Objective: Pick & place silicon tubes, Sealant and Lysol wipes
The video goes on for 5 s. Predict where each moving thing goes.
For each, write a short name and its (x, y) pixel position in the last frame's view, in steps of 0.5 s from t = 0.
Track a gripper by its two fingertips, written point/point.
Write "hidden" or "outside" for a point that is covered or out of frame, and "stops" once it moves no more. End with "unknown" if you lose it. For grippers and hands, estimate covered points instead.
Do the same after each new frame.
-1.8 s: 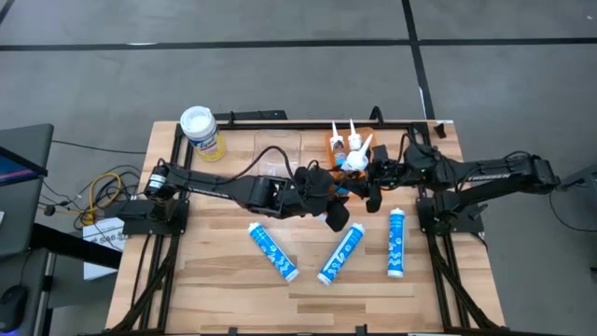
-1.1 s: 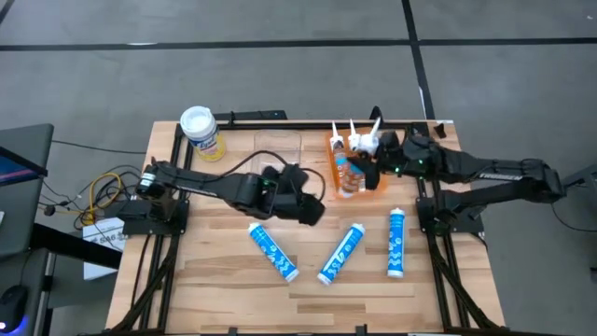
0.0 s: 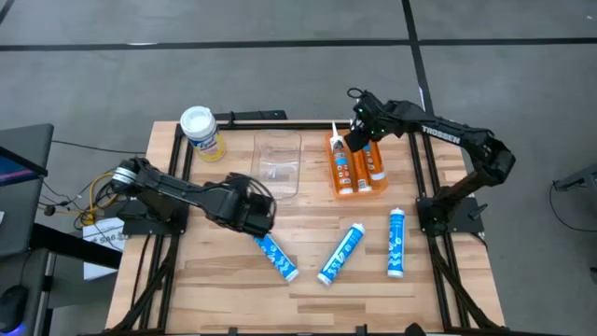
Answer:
robot's left gripper: (232, 188)/(247, 193) (223, 198)/(238, 201) (223, 201)/(239, 204) (224, 202)/(240, 205) (225, 204)/(240, 207) (244, 220)/(257, 226) (256, 247)/(269, 250) (263, 260)/(275, 262) (262, 261)/(275, 262) (259, 258)/(271, 261) (254, 254)/(267, 258)
robot's right gripper: (357, 140)/(366, 135) (357, 144)/(366, 140) (357, 147)/(369, 143) (362, 148)/(376, 141) (366, 149)/(381, 140) (388, 159)/(405, 148) (401, 185)/(414, 171) (402, 213)/(397, 194) (397, 219)/(393, 209) (398, 246)/(399, 243) (404, 258)/(411, 256)

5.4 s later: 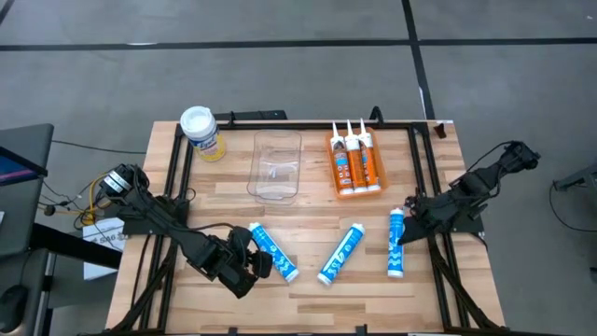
blue silicone tube: (396, 244) (396, 244) (396, 244) (399, 246) (397, 248) (397, 248) (390, 240) (372, 220) (354, 201) (334, 194) (324, 190)
robot's left gripper: (253, 254)/(266, 258) (252, 255)/(265, 259) (250, 255)/(263, 260) (250, 255)/(263, 260) (250, 256)/(263, 261) (250, 256)/(263, 262) (251, 257)/(264, 263) (259, 257)/(270, 265) (296, 229)/(304, 237) (308, 212)/(315, 219) (311, 204)/(318, 210)
robot's right gripper: (398, 246)/(406, 244) (398, 238)/(414, 232) (396, 234)/(414, 231) (389, 240)/(407, 236) (386, 240)/(403, 234) (383, 236)/(399, 230) (384, 232)/(395, 228) (371, 218)/(381, 215) (342, 187)/(348, 183) (323, 178)/(325, 174) (313, 173)/(313, 170)

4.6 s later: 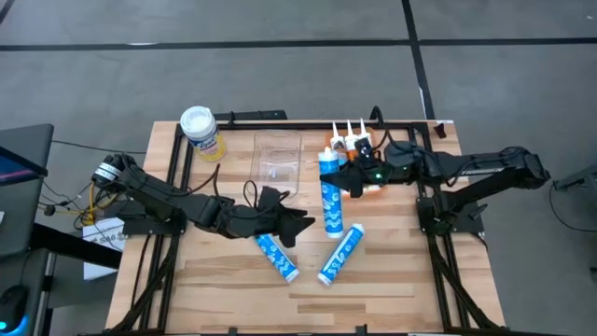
blue silicone tube: (330, 193) (322, 189) (322, 188) (313, 188) (304, 189) (294, 178) (284, 164) (274, 149) (274, 155) (275, 164) (277, 170)
robot's left gripper: (308, 212)/(315, 218) (312, 203)/(318, 209) (312, 197)/(320, 205) (315, 191)/(324, 199) (313, 194)/(322, 199) (314, 195)/(320, 199) (287, 182)/(296, 184) (277, 155)/(287, 156) (275, 163)/(286, 164) (273, 172)/(283, 174) (272, 178)/(284, 180)
robot's right gripper: (321, 176)/(323, 172) (312, 173)/(313, 170) (311, 171)/(311, 168) (309, 169)/(309, 167) (293, 174)/(293, 171) (292, 170)/(293, 166) (317, 169)/(323, 160) (367, 165)/(378, 154) (368, 176)/(379, 164) (367, 180)/(378, 168) (366, 182)/(377, 170)

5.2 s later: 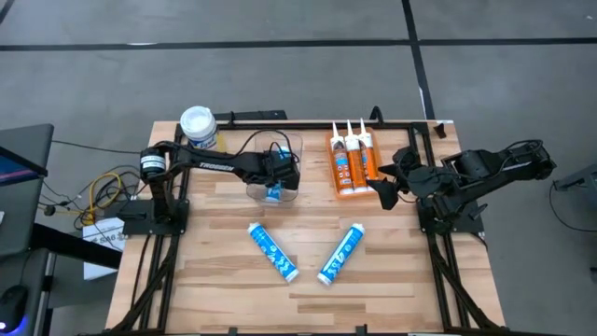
blue silicone tube: (273, 252) (273, 252) (273, 252) (274, 251) (275, 250) (273, 251) (267, 250) (257, 247) (271, 174) (268, 135) (268, 152)
robot's left gripper: (272, 178)/(286, 180) (281, 160)/(297, 163) (264, 223)/(282, 219) (263, 255)/(279, 248) (264, 260)/(279, 251) (267, 265)/(282, 256) (265, 266)/(276, 260) (254, 254)/(267, 249) (266, 184)/(279, 183) (261, 145)/(274, 146) (266, 164)/(277, 165)

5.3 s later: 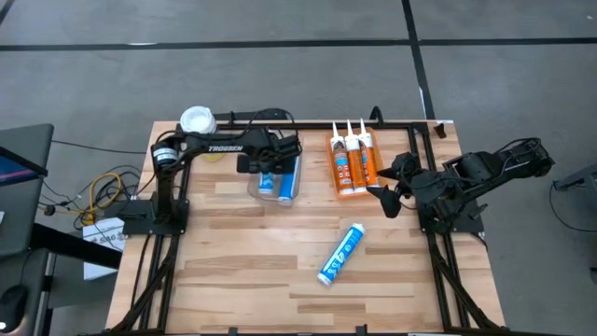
blue silicone tube: (269, 162) (272, 168) (275, 170) stops
robot's left gripper: (263, 170)/(274, 171) (266, 176)/(276, 177) (265, 177)/(281, 178) (274, 154)/(293, 157) (245, 149)/(263, 158) (238, 172)/(251, 184) (238, 180)/(250, 193) stops
robot's right gripper: (367, 189)/(376, 174) (366, 185)/(376, 171) (365, 185)/(375, 171) (366, 191)/(374, 176) (357, 214)/(368, 207) (343, 245)/(360, 247) (343, 248)/(361, 253) (340, 240)/(357, 247) (341, 240)/(359, 245) (341, 240)/(358, 242) (341, 240)/(353, 241)

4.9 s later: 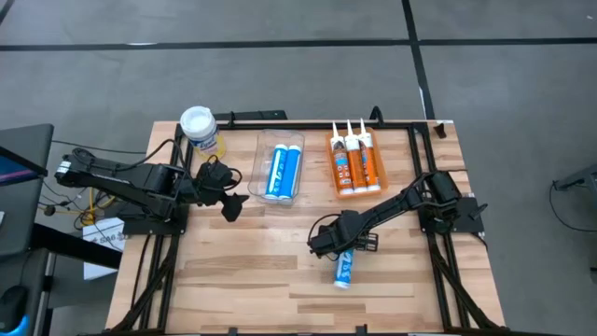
blue silicone tube: (346, 254) (328, 224) (310, 195) (297, 176) (293, 172) (291, 171) (290, 171) (280, 164) (275, 151) (280, 152) (285, 158)
robot's left gripper: (239, 182)/(250, 196) (240, 185)/(250, 199) (257, 191)/(264, 202) (283, 190)/(289, 199) (287, 181)/(294, 189) (297, 182)/(302, 189) (298, 181)/(301, 186) (289, 176)/(295, 180) (273, 161)/(283, 162) (276, 156)/(287, 158) (272, 170)/(283, 172)
robot's right gripper: (341, 240)/(353, 241) (327, 234)/(339, 235) (306, 185)/(317, 183) (284, 162)/(292, 157) (280, 161)/(287, 156) (279, 157)/(285, 153) (279, 157)/(285, 153) (294, 156)/(306, 148) (342, 172)/(357, 161) (346, 192)/(361, 181) (349, 192)/(365, 181)

